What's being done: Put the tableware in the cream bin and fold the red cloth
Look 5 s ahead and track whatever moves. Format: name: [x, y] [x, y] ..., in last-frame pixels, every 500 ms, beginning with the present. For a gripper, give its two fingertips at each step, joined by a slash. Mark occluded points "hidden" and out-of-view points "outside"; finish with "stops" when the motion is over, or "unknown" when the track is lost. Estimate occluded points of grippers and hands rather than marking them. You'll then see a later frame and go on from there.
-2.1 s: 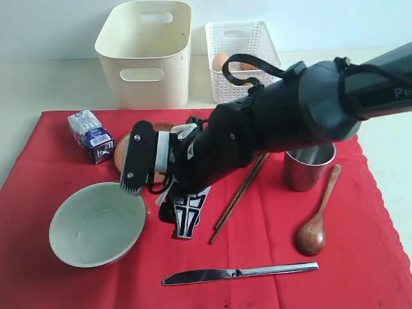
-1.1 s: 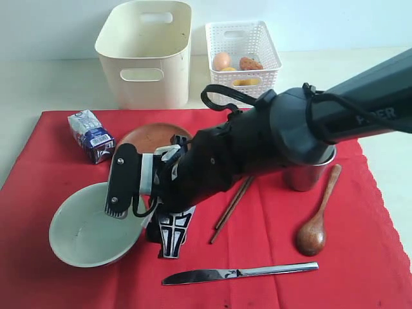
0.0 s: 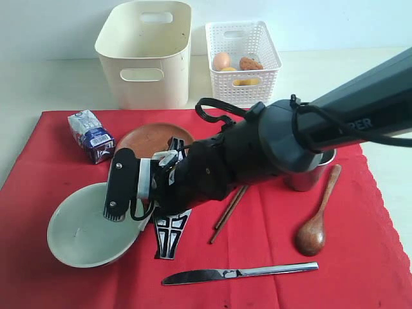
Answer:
red sausage: hidden hidden hidden [188, 40] [251, 21] [266, 36] hidden hidden hidden [257, 66] hidden
robot's right gripper: [149, 218]/[152, 197] [142, 199]/[146, 177] [136, 164]/[141, 141] [202, 40]/[214, 19] [263, 6]/outside [256, 46]/[269, 34] [256, 51]/[279, 33] [247, 39]/[279, 16] [236, 21]/outside [158, 63]/[194, 38] [70, 124]/[114, 91]

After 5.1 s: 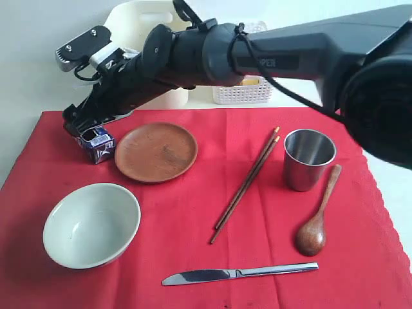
blue and white milk carton: [91, 136] [91, 136] [92, 136] [85, 127] [69, 83] [111, 19] [200, 6] [257, 11] [256, 48] [247, 61] [239, 61]
robot's right gripper: [69, 129]/[112, 97] [72, 145]/[111, 114] [84, 142]/[104, 126] [76, 139]/[98, 125] [43, 88]/[68, 73] [95, 19]/[120, 4] outside [247, 21]/[268, 15] [244, 45]/[264, 39] [230, 42]/[264, 37] [233, 45]/[268, 38]

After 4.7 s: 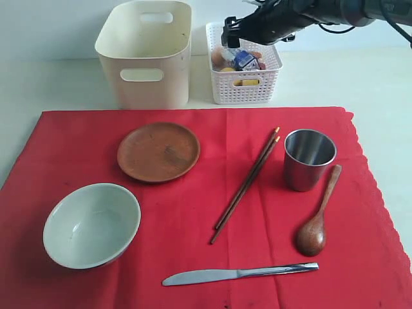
white ceramic bowl: [91, 225] [91, 225] [91, 225] [91, 225] [91, 225] [91, 225] [91, 225] [91, 225] [91, 225] [97, 221] [118, 102]
robot's right gripper: [225, 41]/[266, 38] [243, 24]/[268, 18] [274, 2]/[274, 2] [283, 14]/[283, 14] [167, 38]/[167, 38] [120, 66]/[120, 66] [146, 127]/[146, 127] [121, 155]/[133, 140] [105, 191]/[131, 155] [113, 205]/[126, 185] [101, 120]/[103, 117]

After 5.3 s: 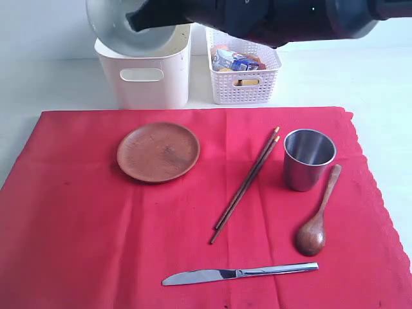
white ceramic bowl: [132, 18] hidden hidden hidden hidden [149, 58] stops
steel cup: [308, 159] [308, 159] [308, 159] [308, 159] [308, 159] [308, 159] [308, 159] [308, 159] [308, 159] [308, 160] [306, 147]
robot's right gripper: outside outside [163, 9]/[166, 8] [149, 18]/[175, 8] [131, 3]/outside outside [213, 34]/[232, 5] [301, 69]/[322, 47] [307, 123]/[324, 102] [299, 153]/[315, 133] [311, 148]/[312, 146]

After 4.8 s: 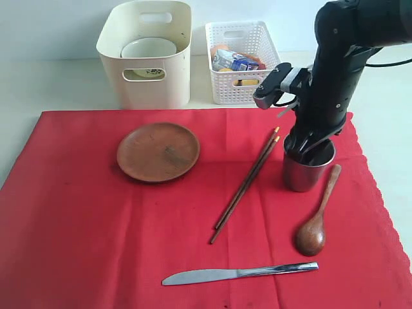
steel cup: [308, 160] [303, 132] [255, 65] [193, 23] [165, 27] [162, 40] [160, 53] [159, 64] stops
robot's right gripper: [302, 160]/[313, 143] [309, 123]/[310, 122] [264, 57]/[265, 56] [206, 14]/[207, 13] [175, 22]/[177, 21] [159, 24]/[187, 12] outside [184, 0]/outside [208, 5]/[209, 5] [233, 5]/[234, 4] [247, 55]/[247, 55]

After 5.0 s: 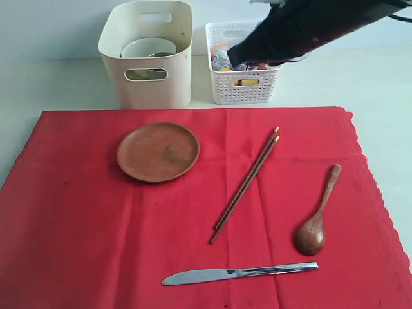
brown wooden plate: [158, 152] [158, 152] [158, 152] [156, 153] [153, 153] [151, 151] [147, 138] [149, 98] [153, 52] [143, 27] [145, 23]
robot's right gripper: [247, 60]/[247, 60] [217, 111]/[217, 111] [198, 131]/[198, 131] [179, 134]/[208, 133] [178, 147]/[202, 147] [184, 146]/[190, 146] [179, 120]/[183, 121] [180, 83]/[185, 84] [187, 20]/[191, 22] [182, 16]/[185, 19] [174, 9]/[187, 18]

